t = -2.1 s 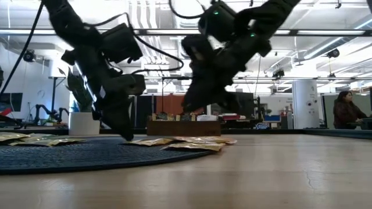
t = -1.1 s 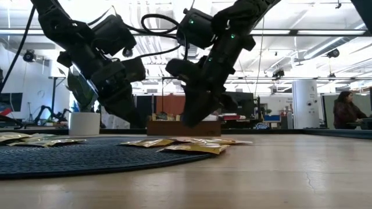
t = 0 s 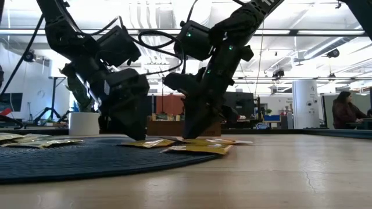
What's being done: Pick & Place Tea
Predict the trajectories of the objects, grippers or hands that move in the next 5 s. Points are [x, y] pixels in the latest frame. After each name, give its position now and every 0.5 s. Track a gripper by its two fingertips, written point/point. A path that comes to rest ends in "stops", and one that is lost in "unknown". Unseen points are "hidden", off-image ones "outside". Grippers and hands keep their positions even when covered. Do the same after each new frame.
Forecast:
white and orange tea packet: [184, 139] [173, 129] [171, 128] [170, 128] [170, 129] [171, 125] [168, 121] [173, 99] [199, 83] [210, 103] [209, 107]
robot's left gripper: [141, 140]/[142, 139] [156, 128]/[157, 126] [159, 127]/[158, 126] [159, 124]/[158, 125] [159, 123]/[157, 127] [163, 119]/[161, 122] [163, 120]/[163, 120] [173, 96]/[173, 96] [198, 81]/[198, 81] [209, 100]/[209, 100] [206, 110]/[206, 110]
robot's right gripper: [187, 141]/[191, 142] [183, 140]/[187, 142] [183, 140]/[187, 142] [183, 140]/[187, 142] [183, 140]/[187, 142] [175, 136]/[179, 138] [173, 119]/[177, 122] [210, 80]/[213, 81] [229, 63]/[232, 64] [234, 69]/[238, 70] [245, 78]/[248, 78]

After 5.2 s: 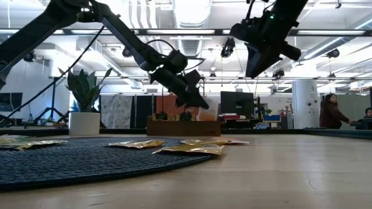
white and orange tea packet: [208, 109] [201, 120] [200, 122] [200, 122] [200, 122] [201, 122] [201, 122] hidden [201, 122] stops
white and orange tea packet: [227, 142] [227, 142] [227, 142] [227, 142] [227, 142] [227, 142] [227, 142] [227, 141] [227, 141] [232, 135] [224, 125]
robot's left gripper: [208, 108]/[208, 108] [199, 121]/[199, 121] [198, 117]/[200, 117] [199, 85]/[201, 83] [201, 92]/[201, 90] [197, 104]/[196, 102] [215, 112]/[214, 112] [214, 134]/[214, 135] [212, 139]/[212, 138] [212, 138]/[212, 137] [197, 83]/[198, 81]
robot's right gripper: [248, 77]/[251, 78] [246, 76]/[250, 77] [246, 79]/[249, 80] [245, 90]/[248, 91] [249, 99]/[252, 101] [244, 128]/[247, 130] [257, 146]/[257, 145] [250, 142]/[247, 137] [246, 147]/[242, 137] [244, 142]/[244, 141] [233, 91]/[233, 91]

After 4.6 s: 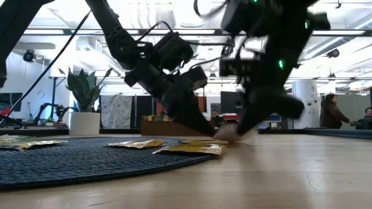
white and orange tea packet: [234, 134] [222, 123] [210, 113] [203, 111] [203, 115] [205, 112] [206, 115] [205, 119] stops
robot's left gripper: [212, 134]/[213, 133] [187, 71]/[189, 69] [149, 63]/[151, 61] [136, 77]/[139, 75] [134, 79]/[137, 77] [134, 79]/[138, 77] [135, 79]/[138, 76] [135, 79]/[138, 76] [135, 79]/[138, 76] [131, 86]/[134, 84] [123, 89]/[125, 86]
robot's right gripper: [241, 134]/[241, 134] [225, 82]/[225, 82] [204, 85]/[204, 85] [201, 106]/[201, 106] [203, 112]/[203, 112] [207, 106]/[207, 106] [208, 113]/[208, 113] [206, 113]/[206, 114] [203, 108]/[206, 107] [189, 96]/[191, 98] [168, 75]/[168, 77]

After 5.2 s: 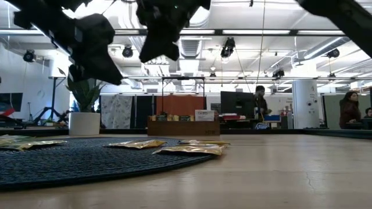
yellow tea packet: [190, 149] [190, 149] [190, 149] [190, 149] [195, 149] [200, 148] [199, 148] [196, 147] stops
robot's left gripper: [120, 83]/[122, 79] [110, 81]/[111, 76] [125, 89]/[125, 82] [156, 97]/[159, 87] [171, 145]/[177, 139] [179, 150]/[185, 145] [178, 147]/[184, 142] [174, 149]/[180, 144] [171, 151]/[178, 146] stops
robot's right gripper: [142, 57]/[143, 59] [181, 71]/[182, 74] [232, 120]/[233, 123] [217, 111]/[221, 121] [218, 126]/[222, 136] [211, 113]/[213, 124] [209, 110]/[209, 114] [242, 136]/[244, 142] [240, 133]/[241, 139] [241, 132]/[243, 138] [253, 144]/[255, 148]

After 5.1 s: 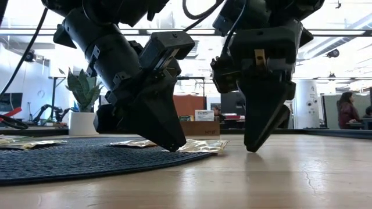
yellow tea packet: [196, 147] [197, 146] [201, 141] [208, 132] [216, 125] [222, 93] [227, 54] [221, 50] [212, 55] [188, 35] hidden
robot's left gripper: [171, 152]/[178, 147] [173, 150]/[180, 146] [178, 147]/[184, 143] [179, 146]/[186, 142] [181, 90]/[187, 83] [164, 33]/[169, 26] [181, 25]/[184, 17] [181, 27]/[184, 19] [175, 40]/[179, 33] [169, 44]/[174, 36] outside
robot's right gripper: [252, 144]/[253, 148] [219, 133]/[226, 142] [217, 130]/[224, 141] [207, 120]/[211, 127] [216, 114]/[216, 114] [234, 66]/[234, 66] [232, 46]/[232, 46] [233, 38]/[233, 38] [226, 52]/[226, 52] [197, 34]/[197, 34] outside

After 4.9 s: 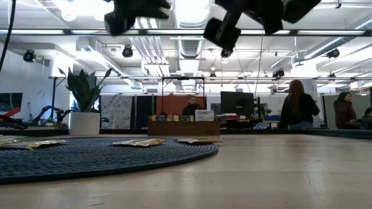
yellow tea packet: hidden hidden hidden hidden hidden hidden hidden hidden hidden [141, 45] [121, 68]
robot's left gripper: [168, 17]/[170, 9] outside outside outside outside outside outside outside outside [144, 28]/[144, 28] [106, 69]/[106, 69]
robot's right gripper: outside outside outside outside outside outside outside outside outside [208, 4]/[206, 27] [200, 41]/[204, 55]

